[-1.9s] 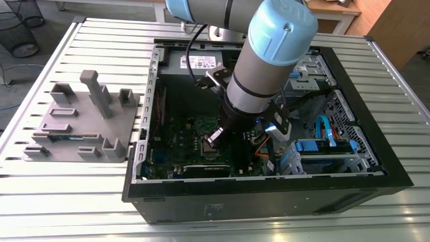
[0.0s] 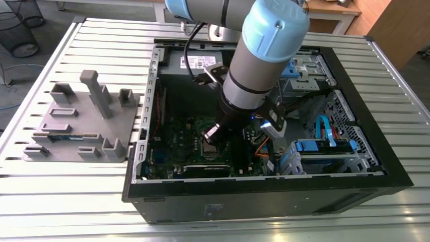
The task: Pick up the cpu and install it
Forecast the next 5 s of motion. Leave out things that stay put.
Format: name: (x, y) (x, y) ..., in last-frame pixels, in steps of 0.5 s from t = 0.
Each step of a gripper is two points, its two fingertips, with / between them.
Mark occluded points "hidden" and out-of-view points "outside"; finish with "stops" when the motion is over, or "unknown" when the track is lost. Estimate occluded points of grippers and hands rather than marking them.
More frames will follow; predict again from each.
gripper: (222, 147)/(222, 147) (220, 147)/(220, 147) (219, 146)/(219, 147) (218, 146)/(218, 146) (218, 146)/(218, 146) (218, 146)/(218, 146) (218, 145)/(218, 145) (219, 142)/(218, 142) (219, 140)/(219, 140) (219, 137)/(219, 137) (220, 134)/(220, 134)

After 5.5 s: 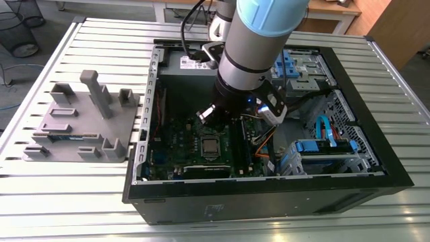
gripper: (220, 131)/(220, 131) (221, 131)/(221, 131) (222, 131)/(221, 131) (222, 132)/(222, 132) (222, 134)/(221, 134) (222, 136)/(222, 136) (224, 137)/(224, 137) (224, 138)/(224, 138) (224, 140)/(224, 140) stops

